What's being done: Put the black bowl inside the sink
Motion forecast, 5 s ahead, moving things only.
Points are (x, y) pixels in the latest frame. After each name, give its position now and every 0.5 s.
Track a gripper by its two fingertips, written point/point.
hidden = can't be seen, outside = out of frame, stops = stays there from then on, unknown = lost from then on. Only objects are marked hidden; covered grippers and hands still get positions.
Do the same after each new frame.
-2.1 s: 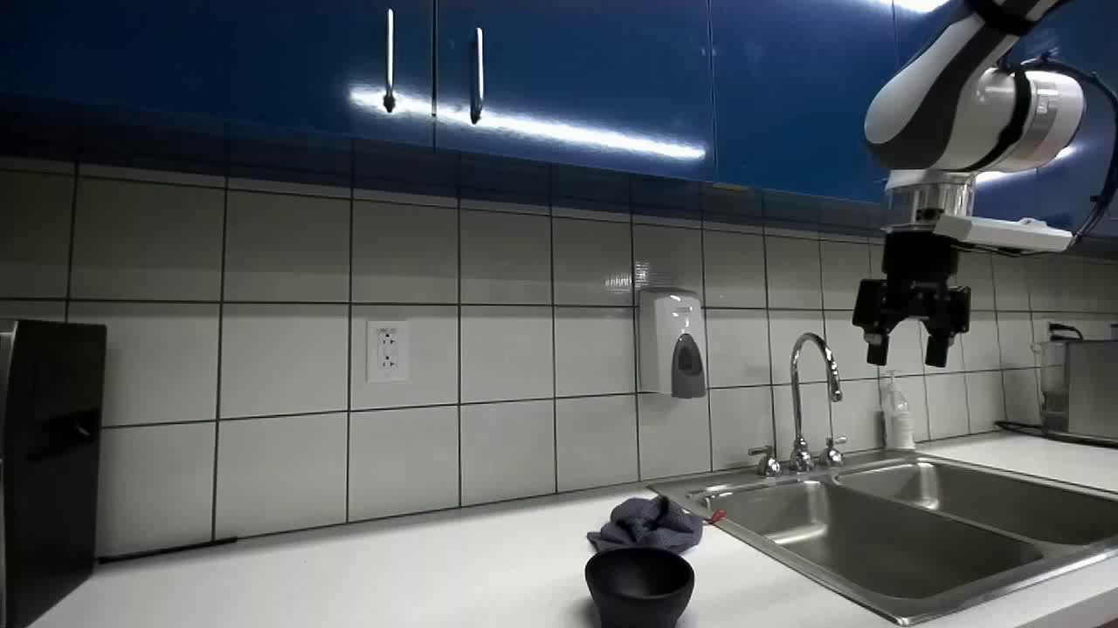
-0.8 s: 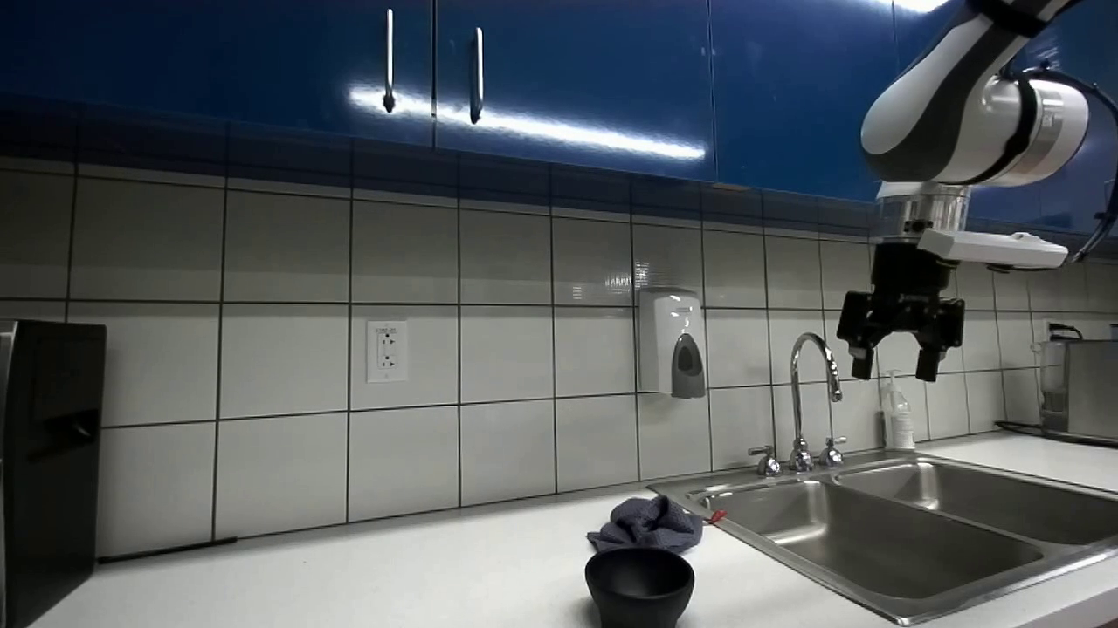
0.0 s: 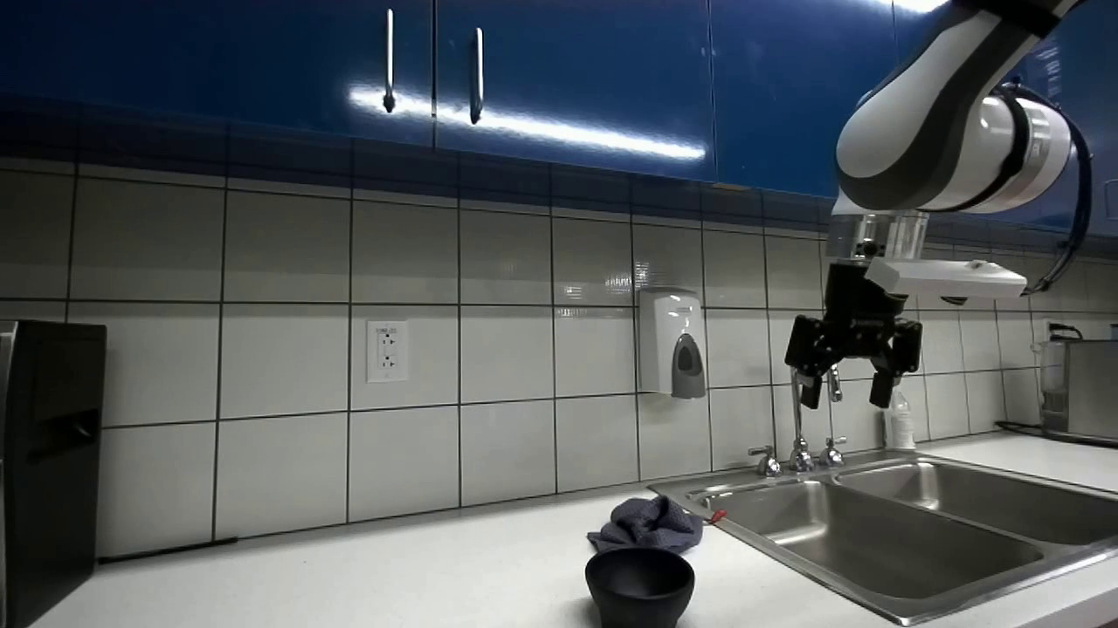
black bowl: (639, 588) (639, 588) (639, 588) (639, 588) (639, 588) (639, 588) (639, 588) (639, 588) (630, 587) (611, 577) (605, 556)
gripper: (874, 404)/(813, 406) (819, 415)/(756, 420) (784, 445)/(715, 453) (765, 493)/(693, 505) (745, 521)/(673, 536) (719, 534)/(649, 548) (711, 556)/(642, 569) (703, 571)/(639, 583) (680, 587)/(657, 591) (661, 575)/(651, 576) (649, 552)/(642, 552)

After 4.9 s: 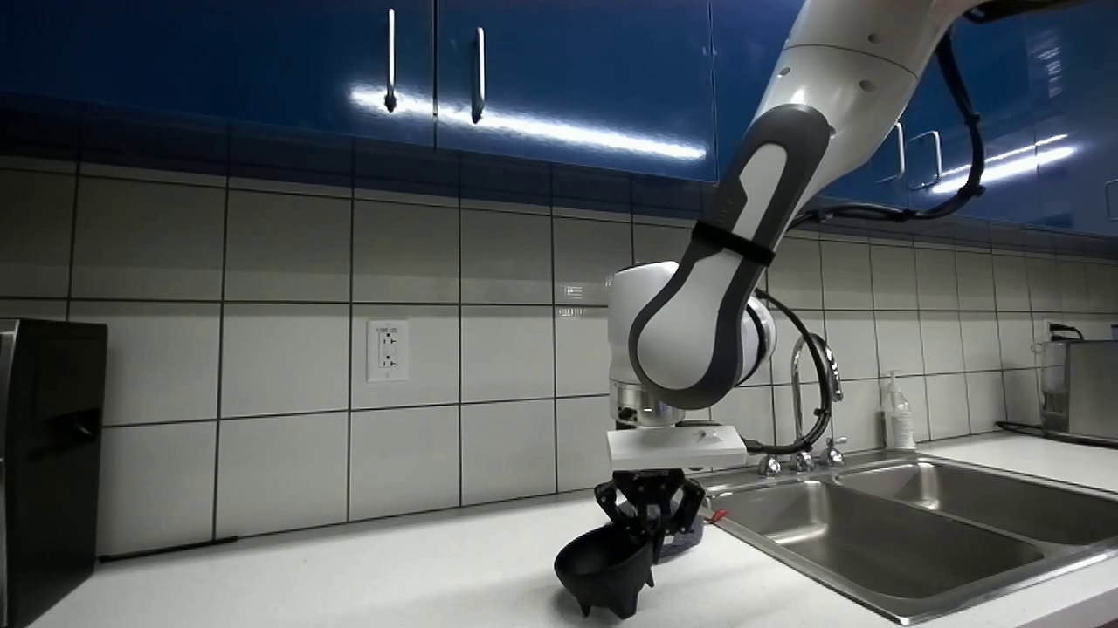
black bowl: (604, 569) (608, 521) (669, 495) (734, 469) (767, 475) (796, 483) (808, 508) (818, 534) (827, 558) (829, 568) (832, 577)
gripper: (652, 560)/(645, 561) (651, 516)/(644, 516) (712, 480)/(705, 480) (776, 470)/(769, 469) (816, 470)/(809, 469) (838, 486)/(831, 485) (859, 506)/(852, 505) (865, 537)/(858, 536) (867, 562)/(861, 561) (873, 584)/(866, 583) (872, 587)/(865, 586)

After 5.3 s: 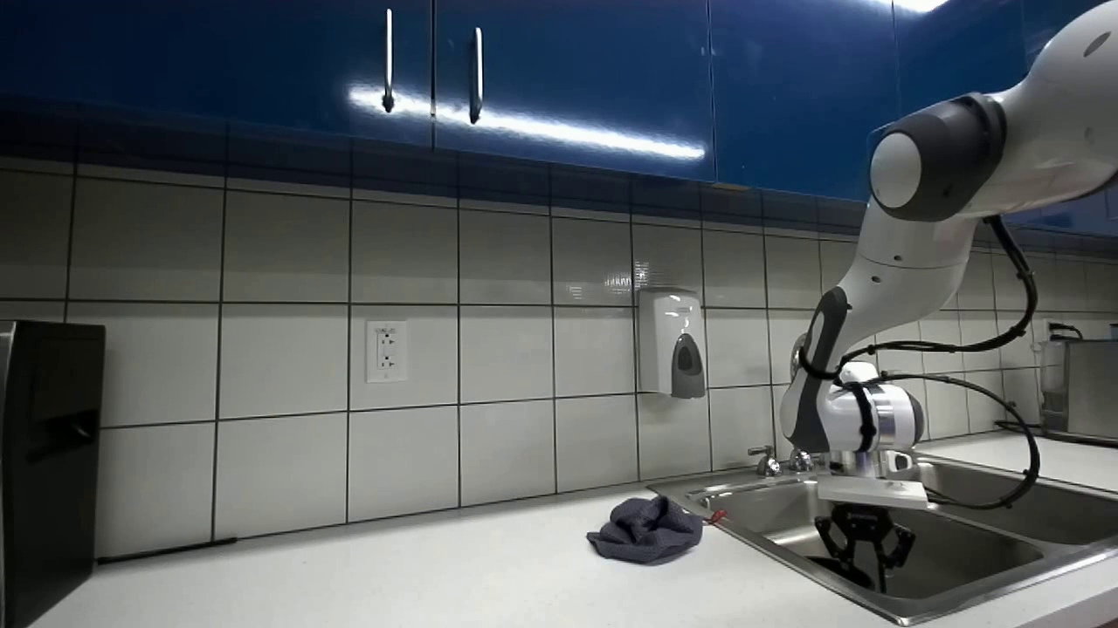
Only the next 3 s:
gripper: (882, 590)/(856, 587) (891, 576)/(833, 568) (874, 537)/(817, 529) (851, 490)/(796, 482) (839, 458)/(785, 452) (844, 430)/(790, 423) (857, 397)/(806, 388)

